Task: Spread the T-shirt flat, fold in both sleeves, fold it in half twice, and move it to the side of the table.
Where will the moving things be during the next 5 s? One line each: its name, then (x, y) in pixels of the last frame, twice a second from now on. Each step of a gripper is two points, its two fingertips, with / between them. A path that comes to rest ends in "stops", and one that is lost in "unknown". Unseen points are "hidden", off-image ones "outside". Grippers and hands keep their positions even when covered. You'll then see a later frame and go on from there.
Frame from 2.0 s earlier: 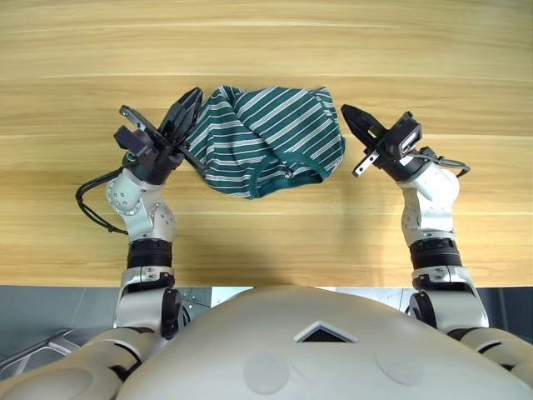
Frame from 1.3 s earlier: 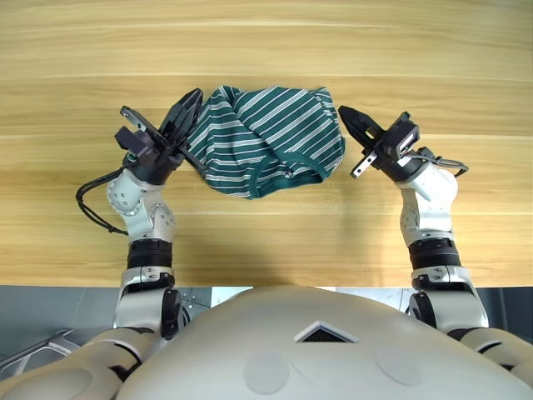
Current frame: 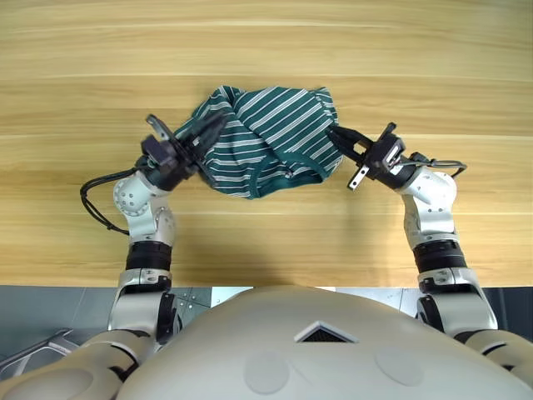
green and white striped T-shirt: (262, 139) (262, 139) (261, 140) (261, 140) (261, 139) (263, 137) (287, 57) (292, 101) (276, 156) (282, 115) (287, 22)
left gripper: (222, 111)/(227, 118) (252, 182)/(259, 211) (241, 163)/(250, 202) (247, 168)/(248, 198) (242, 175)/(240, 190) (240, 173)/(238, 178) outside (198, 156)/(198, 162) outside outside outside
right gripper: (329, 125)/(326, 131) (355, 149)/(346, 171) (336, 143)/(331, 164) (332, 145)/(327, 168) (334, 144)/(331, 163) (339, 154)/(338, 160) outside (396, 167)/(396, 172) outside outside outside

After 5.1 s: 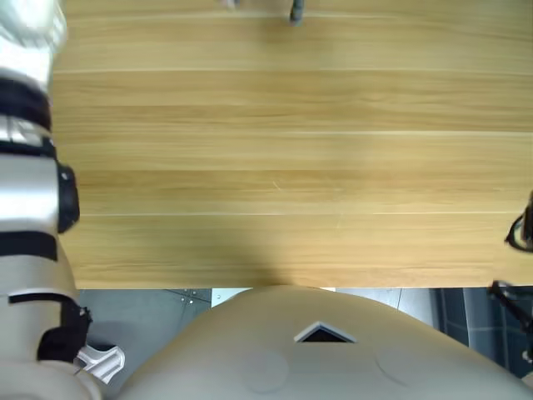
green and white striped T-shirt: (287, 4) (291, 119) (286, 147) (286, 146) (286, 146) (285, 145) (285, 145) (289, 150) (297, 155) (295, 167) (299, 170)
left gripper: outside (223, 174)/(222, 178) (239, 241)/(237, 256) (215, 177)/(220, 196) (199, 148)/(201, 154) (196, 152)/(197, 157) (193, 156)/(192, 160) (191, 171)/(191, 175) (189, 174)/(188, 177) (188, 187)/(188, 190) (187, 188)/(187, 192)
right gripper: outside (364, 177)/(364, 182) (361, 220)/(361, 242) (396, 138)/(386, 168) (384, 145)/(385, 148) (377, 148)/(378, 152) (371, 152)/(371, 156) (384, 160)/(383, 164) (400, 177)/(399, 182) (389, 198)/(389, 202) (406, 193)/(406, 197)

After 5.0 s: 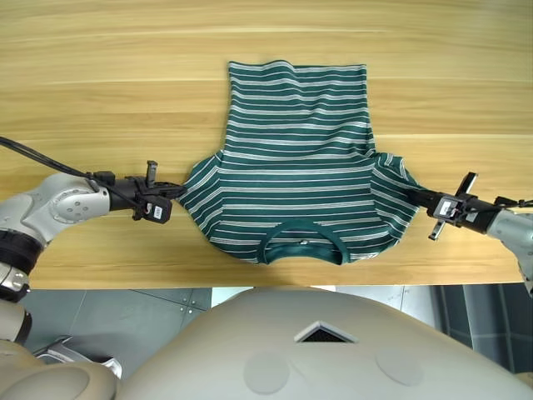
left gripper: (187, 188)/(187, 192) (192, 192)/(191, 195) (193, 183)/(192, 198) (182, 162)/(182, 190) (174, 145)/(182, 187) (168, 140)/(180, 190) (168, 180)/(167, 219) (173, 164)/(176, 185) (165, 170)/(167, 192) (162, 178)/(163, 199) (174, 188)/(174, 202)
right gripper: (406, 193)/(406, 197) (406, 192)/(406, 196) (401, 198)/(398, 217) (417, 172)/(401, 208) (440, 149)/(410, 194) (457, 132)/(416, 183) (451, 137)/(412, 187) (442, 141)/(406, 190) (439, 142)/(403, 191) (437, 144)/(401, 193) (435, 145)/(399, 194)

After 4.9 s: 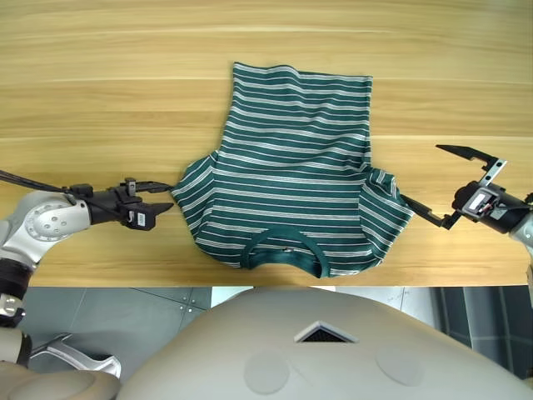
green and white striped T-shirt: (294, 178) (294, 178) (295, 178) (296, 178) (297, 178) (300, 178) (303, 177) (304, 177) (305, 176) stops
left gripper: (174, 188)/(174, 204) (174, 189)/(173, 193) (181, 184)/(180, 187) (188, 178)/(187, 182) (202, 177)/(202, 181) (231, 179)/(230, 183) (253, 184)/(252, 190) (255, 189)/(255, 207) (257, 174)/(260, 211) (259, 161)/(266, 209) (261, 159)/(268, 207)
right gripper: (436, 145)/(399, 193) (432, 147)/(397, 195) (430, 147)/(395, 196) (428, 147)/(393, 196) (425, 148)/(391, 197) (420, 149)/(387, 198) (418, 148)/(385, 198) (422, 148)/(389, 197) (431, 161)/(403, 207) (427, 186)/(414, 226) (414, 190)/(412, 209)

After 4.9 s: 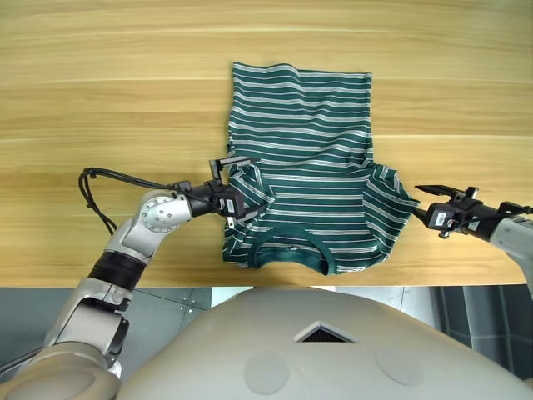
green and white striped T-shirt: (308, 174) (309, 173) (313, 172) (319, 172) (318, 170) (315, 169) (312, 169) stops
left gripper: (261, 159)/(268, 207) (262, 159)/(270, 207) (266, 159)/(273, 208) (271, 153)/(280, 202) (270, 152)/(281, 201) (272, 153)/(283, 202) stops
right gripper: (414, 186)/(411, 209) (414, 204)/(413, 208) (421, 193)/(421, 198) (427, 194)/(426, 198) (423, 169)/(423, 173) (397, 177)/(397, 181) (371, 185)/(371, 189) (350, 188)/(349, 195) (360, 160)/(353, 188) (392, 159)/(376, 204) (399, 176)/(383, 224)

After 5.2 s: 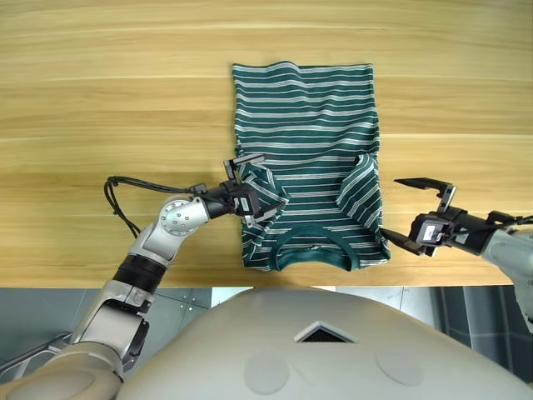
green and white striped T-shirt: (309, 168) (308, 168) (307, 169) (307, 169) (307, 169) (307, 169) (307, 168) (306, 170) (301, 182) (294, 191) (295, 167)
left gripper: (275, 156)/(285, 203) (275, 156)/(285, 203) (261, 178)/(266, 225) (239, 216)/(235, 262) (245, 229)/(239, 272) (249, 239)/(245, 267) (251, 249)/(249, 260) (249, 255)/(248, 259) (239, 266)/(238, 270) (229, 263)/(228, 267) (222, 191)/(221, 196)
right gripper: (393, 180)/(379, 228) (376, 197)/(366, 244) (375, 210)/(370, 256) (385, 219)/(384, 265) (371, 226)/(374, 268) (365, 234)/(368, 262) (362, 242)/(364, 253) (364, 246)/(365, 251) (375, 252)/(375, 257) (375, 252)/(375, 257) (379, 182)/(380, 187)

